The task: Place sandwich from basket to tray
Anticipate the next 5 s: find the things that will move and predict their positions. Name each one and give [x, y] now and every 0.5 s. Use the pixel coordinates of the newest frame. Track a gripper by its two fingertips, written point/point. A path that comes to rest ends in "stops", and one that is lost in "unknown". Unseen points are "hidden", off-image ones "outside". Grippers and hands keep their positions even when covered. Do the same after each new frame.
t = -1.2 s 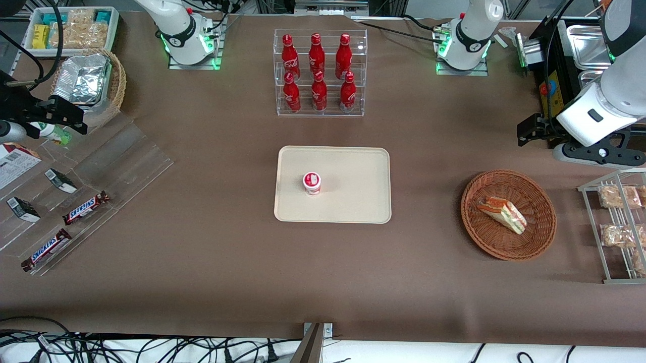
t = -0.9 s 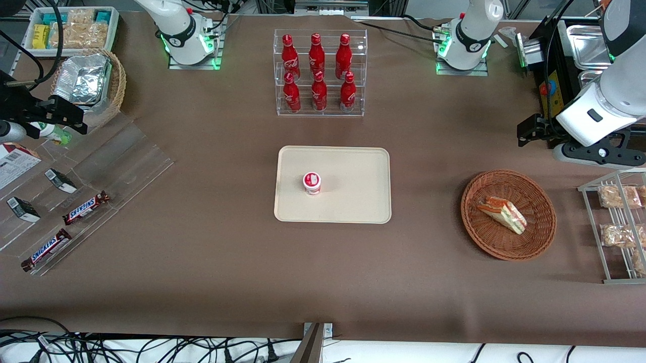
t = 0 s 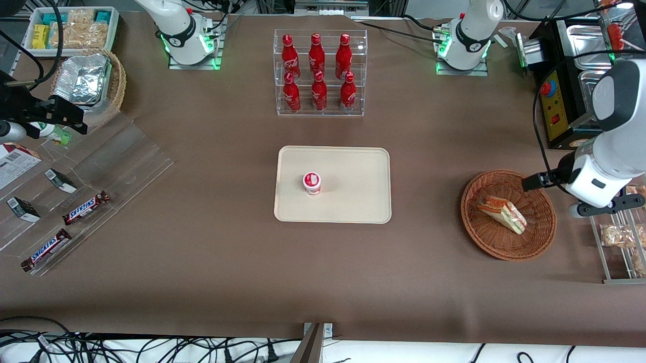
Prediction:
wrapped triangular sandwich: [504, 214] [504, 214] [504, 214] [504, 214] [504, 214] [504, 214] [508, 216] [508, 216] [477, 204] [444, 192] [401, 182]
gripper: [525, 188]/[560, 181] [519, 208]/[546, 193] [511, 214]/[534, 197] [503, 222]/[521, 201] [497, 222]/[514, 202] [493, 221]/[509, 201] [497, 215]/[503, 207] [510, 217]/[514, 212] [494, 209]/[499, 207] [439, 183]/[445, 181] [392, 159]/[398, 159]

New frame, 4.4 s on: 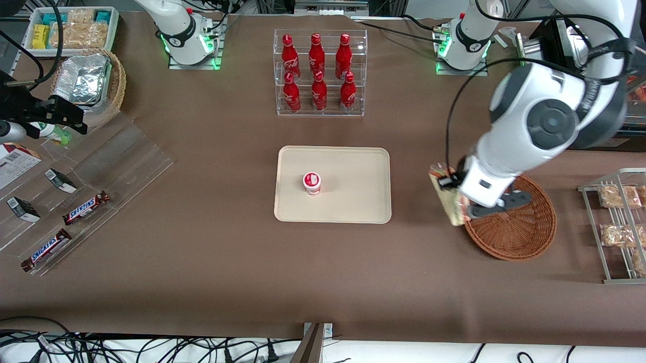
wrapped triangular sandwich: [450, 194] [407, 184] [371, 176] [366, 179] stops
gripper: [449, 188]/[454, 186] [397, 160]/[403, 160] [366, 162]/[372, 163] [362, 168]/[367, 168] [359, 169]/[364, 169] [358, 167]/[362, 167] [355, 169]/[370, 170] [358, 176]/[386, 176] [395, 191]/[428, 185] [438, 193]/[473, 183] [477, 182]/[514, 176]

